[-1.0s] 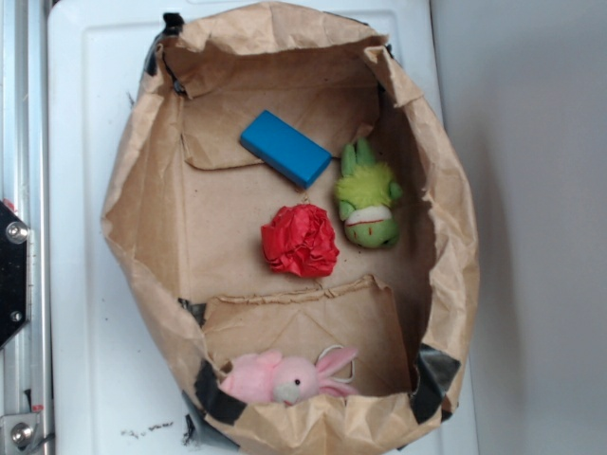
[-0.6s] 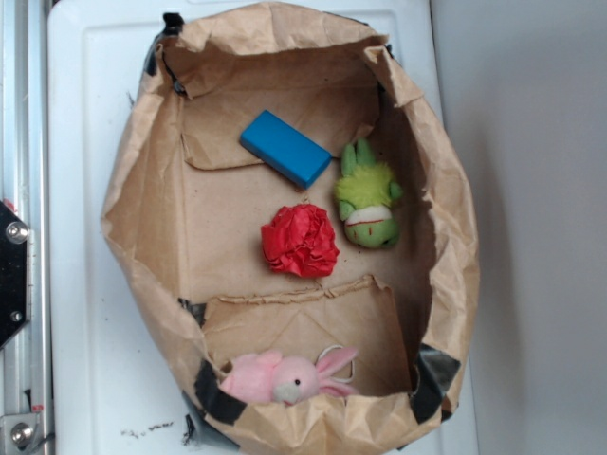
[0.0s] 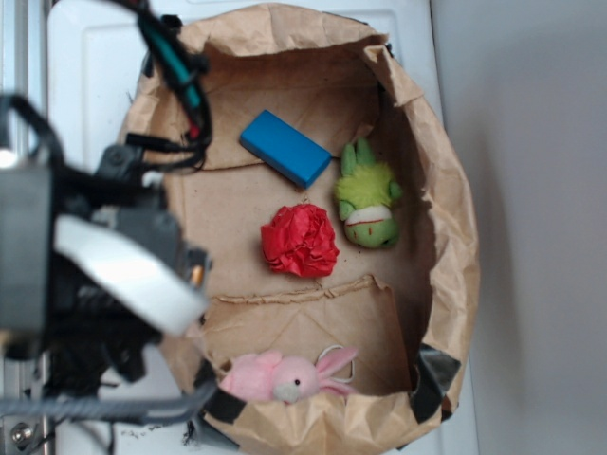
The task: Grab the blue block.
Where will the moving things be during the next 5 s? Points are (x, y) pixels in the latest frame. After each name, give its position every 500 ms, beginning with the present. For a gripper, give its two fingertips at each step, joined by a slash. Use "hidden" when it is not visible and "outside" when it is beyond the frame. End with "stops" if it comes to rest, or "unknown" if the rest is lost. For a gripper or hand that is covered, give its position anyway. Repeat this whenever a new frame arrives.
robot gripper: (109, 365)/(152, 280) (171, 255)/(233, 174) (245, 201)/(308, 118) (230, 215)/(294, 134) (239, 209)/(303, 129) (249, 203)/(311, 124) (271, 183)/(328, 108) (273, 163)/(327, 96) (269, 170)/(318, 109) (270, 168)/(306, 121) (271, 167)/(295, 133)

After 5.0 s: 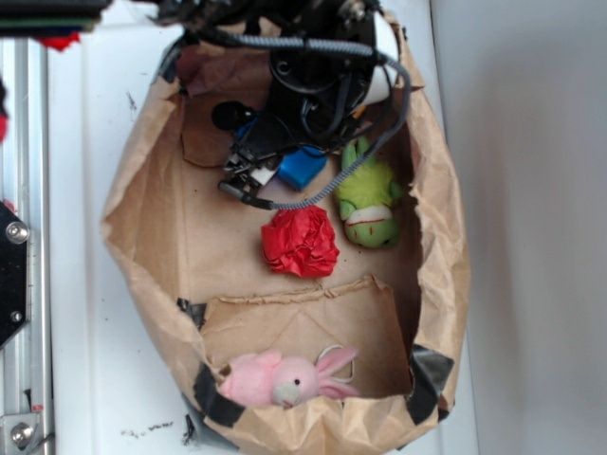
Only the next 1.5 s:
robot gripper: (271, 167)/(295, 133) (282, 197)/(301, 160) (293, 227)/(308, 187) (302, 251)/(313, 209)

